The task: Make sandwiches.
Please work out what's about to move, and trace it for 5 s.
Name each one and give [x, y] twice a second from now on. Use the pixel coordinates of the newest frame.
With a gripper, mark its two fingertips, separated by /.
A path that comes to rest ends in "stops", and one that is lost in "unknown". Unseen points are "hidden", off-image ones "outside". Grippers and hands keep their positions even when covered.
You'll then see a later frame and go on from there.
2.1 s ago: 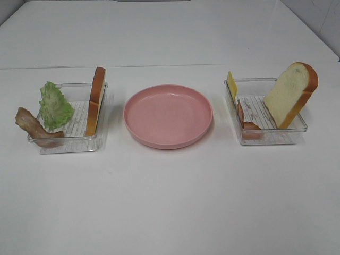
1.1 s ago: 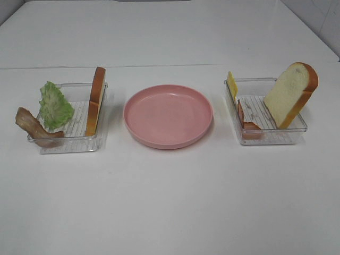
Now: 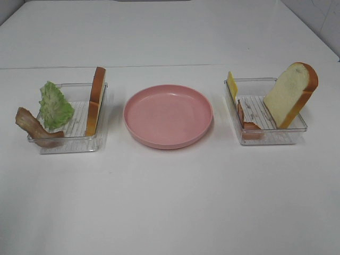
white bread slice: [96, 101] [96, 101] [96, 101] [96, 101] [96, 101] [94, 103] [93, 99] [100, 74] [143, 62] [175, 94] [175, 103]
left gripper: outside outside outside [55, 54]/[97, 55] [76, 82]/[114, 86] [80, 88]/[108, 92] [85, 79]/[98, 84] [89, 53]/[103, 58] [125, 46]/[139, 49] [157, 82]/[169, 81] [156, 92]/[172, 88]

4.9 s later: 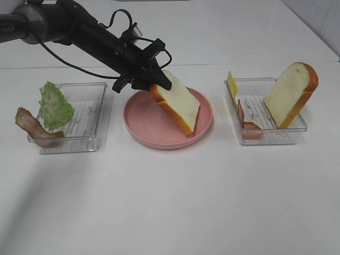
white bread slice: [175, 102] [169, 111] [165, 118] stops
green lettuce leaf: [55, 106] [55, 106] [55, 106] [55, 106] [55, 106] [55, 106] [55, 106] [55, 106] [55, 106] [53, 103] [49, 99]
left gripper: [159, 90]/[170, 89] [138, 95]/[171, 83] [105, 67]/[140, 62] [56, 20]/[96, 19] [15, 19]/[57, 16] [6, 58]/[47, 58] [18, 89]/[54, 90] [23, 96]/[55, 97] [28, 96]/[53, 97] [33, 96]/[51, 97] [38, 89]/[47, 90]

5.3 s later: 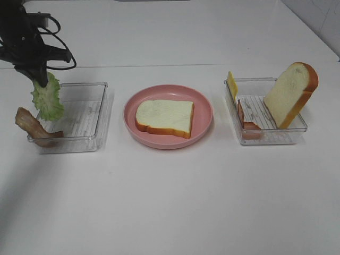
green lettuce leaf: [47, 96] [95, 68] [144, 62] [176, 86] [175, 102] [174, 112] stops
left gripper: [40, 85]/[45, 87] [87, 56]/[91, 57] [135, 51]/[140, 51] [168, 75]/[174, 74] [159, 91]/[173, 86] [144, 91]/[167, 84] [105, 56]/[138, 55] [65, 13]/[103, 18] [3, 39]/[47, 40] [1, 81]/[38, 82] [3, 113]/[37, 114]

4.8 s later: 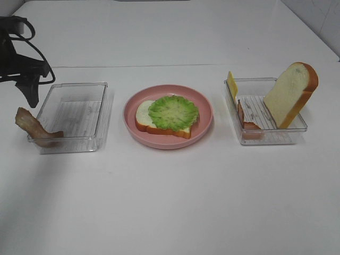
brown bacon strip: [37, 129] [37, 129] [37, 129] [42, 124] [63, 86] [130, 44] [178, 56] [192, 85] [182, 93] [174, 102] [172, 110]
left gripper: [0, 106]/[33, 107] [7, 123]/[43, 124] [20, 121]/[37, 123] [33, 114]/[37, 116] [60, 76]/[64, 77] [122, 35]/[127, 34] [174, 49]/[178, 47] [187, 78]/[192, 76] [172, 88]/[177, 86] [154, 98]/[164, 95] [112, 90]/[144, 84]

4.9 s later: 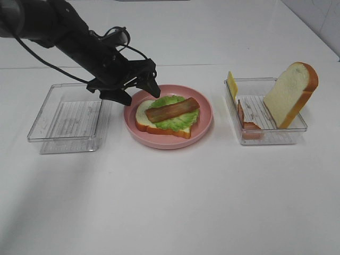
left gripper: [129, 105]/[158, 97] [65, 50]/[104, 48] [13, 26]/[28, 24] outside outside outside outside outside outside outside outside
right gripper: outside outside outside outside outside outside outside [273, 87]/[304, 95] [251, 82]/[282, 87] [235, 88]/[264, 91] [232, 113]/[250, 115]

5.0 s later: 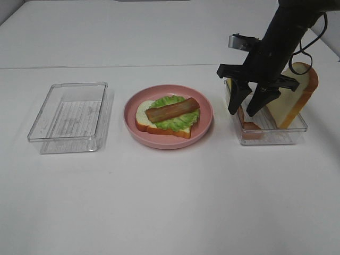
reddish bacon strip: [248, 123] [236, 109] [199, 67] [156, 39] [123, 67] [126, 100] [145, 107] [159, 113] [164, 115] stops
right gripper: [232, 113]/[250, 115] [228, 97]/[232, 96] [198, 48]/[201, 49] [159, 16]/[163, 19] [124, 45]/[127, 48] [128, 84]/[131, 86] [157, 98]/[162, 100] [169, 98]/[181, 102] [170, 88]/[201, 94] [201, 71]/[236, 69] [222, 57]/[258, 54]

